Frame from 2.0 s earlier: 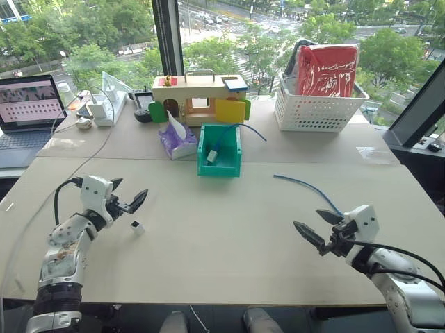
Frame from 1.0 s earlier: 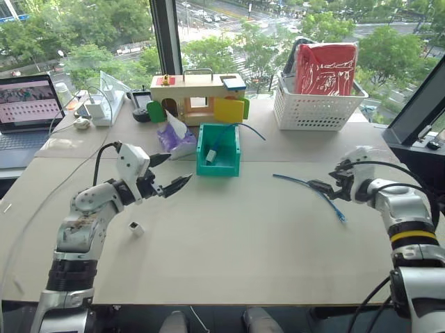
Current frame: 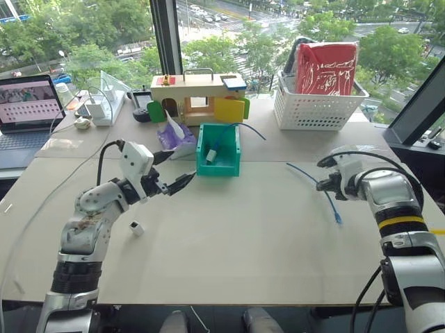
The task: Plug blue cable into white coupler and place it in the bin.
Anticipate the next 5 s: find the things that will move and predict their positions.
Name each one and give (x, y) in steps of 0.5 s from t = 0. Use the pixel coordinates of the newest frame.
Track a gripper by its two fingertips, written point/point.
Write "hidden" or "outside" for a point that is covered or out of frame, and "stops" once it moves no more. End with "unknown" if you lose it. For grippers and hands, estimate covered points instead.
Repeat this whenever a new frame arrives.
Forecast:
blue network cable: (321, 188) (277, 200) (286, 204) (294, 207) (300, 209) (300, 209) (300, 209) (295, 212) (279, 220) (266, 228) (265, 229)
left gripper: (175, 151)/(196, 171) (179, 152)/(201, 172) (185, 150)/(206, 171) (190, 149)/(211, 170) (192, 147)/(212, 168) (190, 148)/(211, 170) (188, 150)/(209, 171) (189, 159)/(208, 183) (197, 180)/(208, 209) (207, 200)/(212, 232) (218, 211)/(217, 242)
right gripper: (318, 184)/(316, 187) (269, 187)/(266, 190) (292, 167)/(282, 172) (316, 147)/(298, 154) (329, 160)/(310, 174) (309, 186)/(300, 202) (290, 211)/(290, 229) (274, 226)/(276, 235) (250, 230)/(250, 237) (230, 234)/(229, 239) (245, 211)/(241, 222)

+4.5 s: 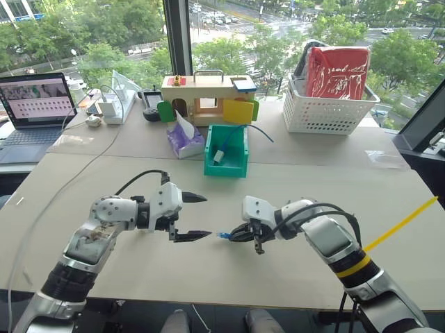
blue network cable: (266, 228) (265, 229) (265, 231) (265, 231) (277, 225) (286, 151) (297, 169) (294, 182) (295, 191) stops
left gripper: (207, 200)/(212, 232) (218, 211)/(217, 242) (228, 221)/(222, 253) (225, 234)/(220, 254) (232, 230)/(234, 236) (258, 168)/(260, 172) (264, 187)/(265, 193) (260, 203)/(262, 208) stops
right gripper: (230, 234)/(229, 239) (245, 211)/(241, 222) (260, 188)/(252, 205) (273, 187)/(265, 204) (275, 183)/(266, 199) (294, 134)/(298, 142) (275, 180)/(267, 182) (270, 189)/(264, 190) (258, 200)/(252, 202) (264, 200)/(258, 201) (270, 202)/(264, 203)

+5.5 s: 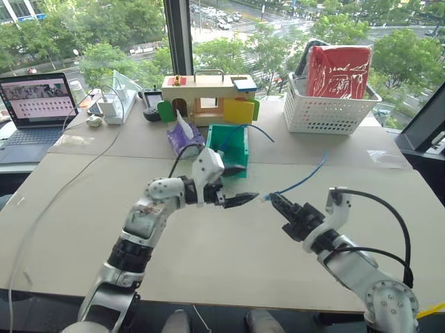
blue network cable: (300, 182) (318, 143) (274, 160) (269, 159) (277, 155) (293, 153) (310, 164) (299, 181) (287, 199) (285, 201) (281, 199)
small white coupler: hidden (143, 226) (145, 224) (146, 224) (154, 220) (206, 203) (243, 222) (247, 225) (251, 228) stops
left gripper: (246, 168)/(259, 194) (156, 155)/(175, 176) (122, 203)/(146, 220) (133, 214)/(156, 228) (165, 212)/(172, 218) (219, 199)/(223, 207) (254, 221)/(257, 230) (258, 224)/(260, 233) (261, 228)/(264, 237) stops
right gripper: (274, 193)/(269, 196) (286, 157)/(282, 160) (254, 181)/(250, 184) (251, 183)/(246, 186) (258, 180)/(253, 184) (269, 178)/(264, 181) (282, 186)/(277, 189) (274, 200)/(269, 203) (267, 214)/(262, 216) (265, 216)/(260, 219) (262, 216)/(257, 220)

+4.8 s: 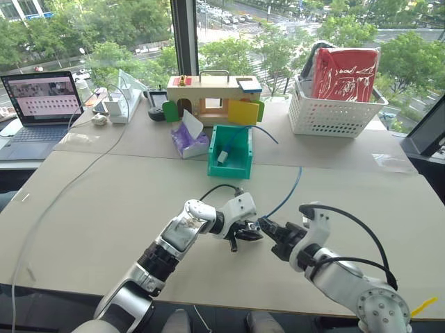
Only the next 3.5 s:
blue network cable: (284, 202) (277, 195) (272, 190) (271, 193) (266, 197) (265, 201) (282, 165) (284, 105)
small white coupler: (251, 228) (250, 228) (248, 228) (248, 231) (245, 235) (244, 237) (253, 203) (250, 148)
left gripper: (260, 228)/(264, 237) (259, 226)/(262, 236) (257, 225)/(261, 235) (256, 229)/(260, 238) (253, 232)/(257, 242) (250, 232)/(256, 248) (238, 217)/(249, 240) (216, 190)/(231, 207)
right gripper: (263, 217)/(258, 221) (260, 215)/(255, 219) (258, 214)/(253, 218) (256, 218)/(252, 222) (253, 223)/(249, 226) (254, 224)/(249, 228) (265, 188)/(260, 192) (262, 133)/(257, 136)

